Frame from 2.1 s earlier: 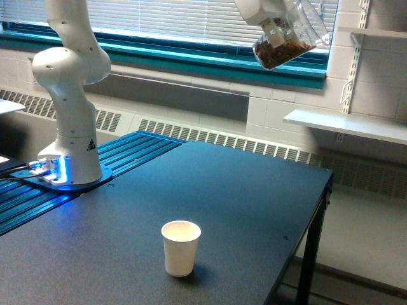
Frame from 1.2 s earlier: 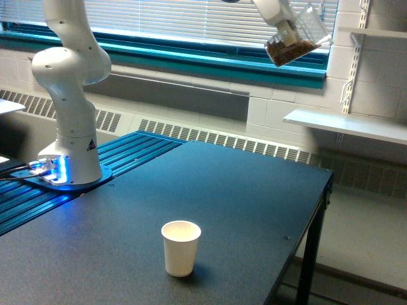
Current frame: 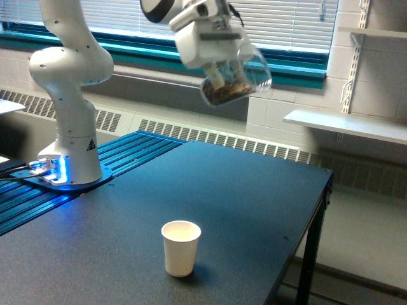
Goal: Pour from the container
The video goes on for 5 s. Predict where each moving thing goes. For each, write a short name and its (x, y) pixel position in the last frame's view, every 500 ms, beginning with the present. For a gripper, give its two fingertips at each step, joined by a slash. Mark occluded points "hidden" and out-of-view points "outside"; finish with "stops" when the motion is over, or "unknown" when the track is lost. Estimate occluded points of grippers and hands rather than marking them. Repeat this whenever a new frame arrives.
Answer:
clear plastic container: (237, 76) (217, 104) (198, 132) (188, 150) (182, 164) (176, 177) (170, 191) (168, 195) (166, 196) stops
brown almonds: (226, 93) (210, 117) (194, 142) (184, 158) (177, 170) (171, 182) (165, 194) (163, 197) (162, 199) (162, 200) (163, 202)
gripper: (227, 88)/(229, 88) (207, 117)/(209, 117) (190, 141)/(192, 140) (181, 155)/(184, 154) (173, 169)/(176, 168) (169, 181)/(172, 180) (162, 191)/(165, 189) (160, 193)/(163, 192) stops

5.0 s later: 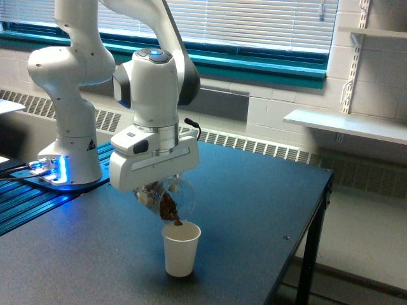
brown almonds: (163, 202) (163, 203) (163, 203) (163, 203) (163, 204) (162, 205) (160, 205) (160, 206) (160, 208) (165, 214) (168, 221)

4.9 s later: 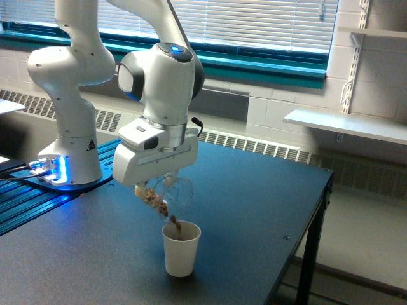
brown almonds: (168, 220) (168, 225) (169, 227) (172, 231) (177, 242) (179, 247) (180, 249) stops

